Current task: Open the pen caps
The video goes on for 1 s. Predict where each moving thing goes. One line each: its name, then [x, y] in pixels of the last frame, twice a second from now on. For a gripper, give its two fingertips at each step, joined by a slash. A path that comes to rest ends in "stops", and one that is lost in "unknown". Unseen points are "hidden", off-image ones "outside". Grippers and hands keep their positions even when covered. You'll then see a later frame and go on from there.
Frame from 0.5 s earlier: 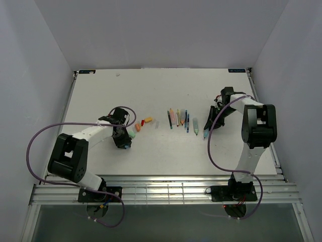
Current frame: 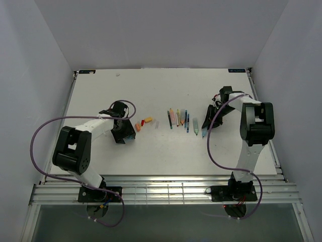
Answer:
robot's left gripper: [124, 142]/[133, 138] [122, 143]/[133, 137] [126, 135]/[137, 128]
robot's right gripper: [202, 128]/[205, 129] [199, 123]/[205, 125] [204, 126]/[213, 129]

